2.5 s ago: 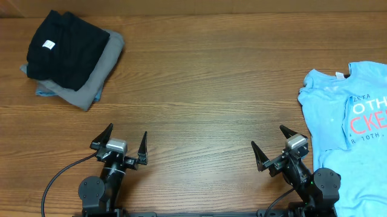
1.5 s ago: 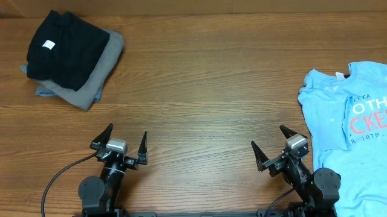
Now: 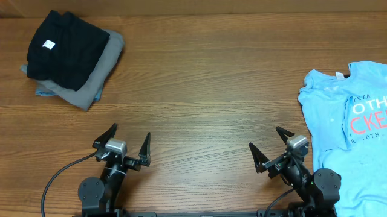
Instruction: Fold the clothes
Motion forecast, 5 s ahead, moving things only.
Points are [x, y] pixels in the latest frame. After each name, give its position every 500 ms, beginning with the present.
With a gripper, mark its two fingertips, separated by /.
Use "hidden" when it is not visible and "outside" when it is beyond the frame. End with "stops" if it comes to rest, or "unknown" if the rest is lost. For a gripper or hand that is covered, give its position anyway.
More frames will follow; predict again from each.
robot's left gripper: [117, 124]/[148, 132] [114, 120]/[146, 129] [111, 88]/[141, 86] [114, 78]/[143, 74] [111, 81]/[140, 77] stops
robot's right gripper: [250, 144]/[275, 128] [258, 135]/[284, 123] [260, 92]/[287, 94] [298, 78]/[318, 92] [300, 104]/[312, 113] [305, 105]/[312, 109] [308, 105]/[308, 105] [311, 98]/[314, 100] [306, 96]/[316, 102] [304, 102]/[309, 106] [307, 102]/[308, 103]

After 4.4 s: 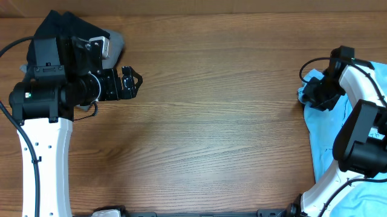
light blue printed t-shirt: [353, 137] [353, 137] [353, 137] [336, 127] [303, 124] [276, 124] [267, 124] [265, 124] [246, 128] [213, 131] [202, 132]
robot's left gripper: [109, 83]/[139, 79] [109, 83]/[139, 79] [109, 83]/[139, 79] [106, 81]/[137, 78] [88, 71]/[124, 70] [137, 74]/[167, 78] [156, 102]/[174, 103] [162, 108]/[163, 108] [123, 118]/[123, 118] [81, 105]/[95, 98] [149, 62]/[157, 63]
robot's right gripper: [303, 102]/[310, 106] [307, 104]/[307, 104] [308, 97]/[308, 97] [268, 60]/[268, 60] [172, 110]/[190, 102] [247, 45]/[270, 49] [281, 50]/[307, 58] [283, 51]/[308, 59] [294, 48]/[322, 58] stops

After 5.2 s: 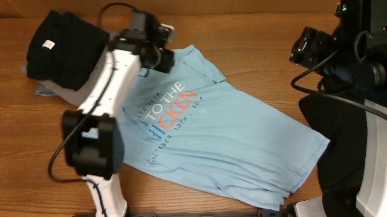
light blue printed t-shirt: [202, 132] [202, 132] [197, 127] [193, 123] [191, 121] [191, 121] [194, 118] [194, 114] stops
robot's left gripper: [161, 59]/[173, 63] [166, 73]/[179, 77] [137, 65]/[153, 65] [128, 49]/[146, 45] [114, 27]/[137, 24] [111, 35]/[134, 32] [112, 36]/[135, 33] [115, 34]/[140, 31] [108, 41]/[140, 40] [100, 49]/[135, 49] [92, 54]/[128, 54]
robot's right gripper: [293, 48]/[324, 61] [289, 52]/[318, 66] [287, 53]/[317, 68] [279, 85]/[302, 99] [311, 107]/[318, 115] [295, 107]/[299, 112] [301, 78]/[301, 78] [303, 51]/[315, 68] [305, 90]/[315, 103] [289, 102]/[297, 109] [286, 137]/[296, 146]

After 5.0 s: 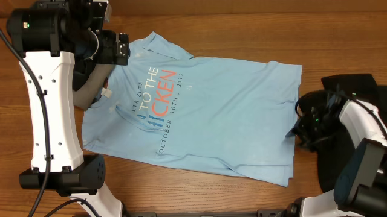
robot's left gripper: [92, 54]/[128, 54] [83, 69]/[119, 67] [94, 88]/[126, 86] [99, 98]/[130, 95] [99, 105]/[129, 102] [91, 108]/[121, 102] [96, 103]/[126, 97] [98, 103]/[128, 96] [105, 95]/[133, 88] [103, 105]/[131, 98] [109, 124]/[136, 118]
robot's right gripper: [286, 137]/[296, 146] [283, 154]/[290, 160] [284, 160]/[287, 163] [284, 145]/[288, 150] [282, 146]/[291, 156] [283, 153]/[291, 164] [294, 119]/[295, 121] [284, 111]/[284, 111] [293, 89]/[293, 89] [286, 86]/[291, 92] [291, 97]/[298, 106]

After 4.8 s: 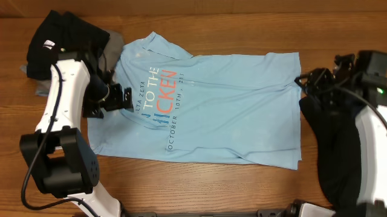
robot's left gripper: [104, 117]/[132, 110] [116, 118]/[141, 115] [118, 107]/[136, 105] [118, 109]/[133, 108] [124, 106]/[125, 106] [123, 108]/[123, 108] [115, 94]/[115, 94] stops
robot's right gripper: [294, 81]/[302, 89] [288, 104]/[296, 113] [287, 111]/[295, 119] [287, 111]/[295, 119] [287, 111]/[295, 119] [295, 118]/[304, 128] [298, 148]/[304, 156] [284, 168]/[290, 179] [284, 164]/[289, 174] [294, 169]/[294, 169] [291, 153]/[291, 153]

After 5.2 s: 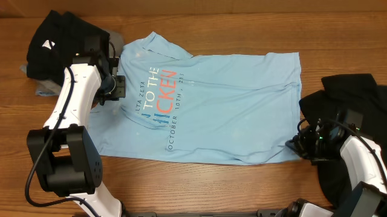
robot's left gripper: [113, 97]/[117, 97] [105, 99]/[120, 99] [112, 105]/[128, 104] [118, 105]/[129, 105] [124, 106]/[125, 106] [122, 105]/[122, 105] [113, 83]/[113, 83] [113, 102]/[122, 101] [116, 112]/[128, 112] [123, 118]/[123, 118] [118, 103]/[118, 103]
robot's right gripper: [286, 143]/[286, 143] [288, 139]/[288, 139] [288, 135]/[288, 135] [288, 135]/[288, 135] [287, 136]/[287, 136] [288, 134]/[288, 134] [294, 121]/[294, 121] stops

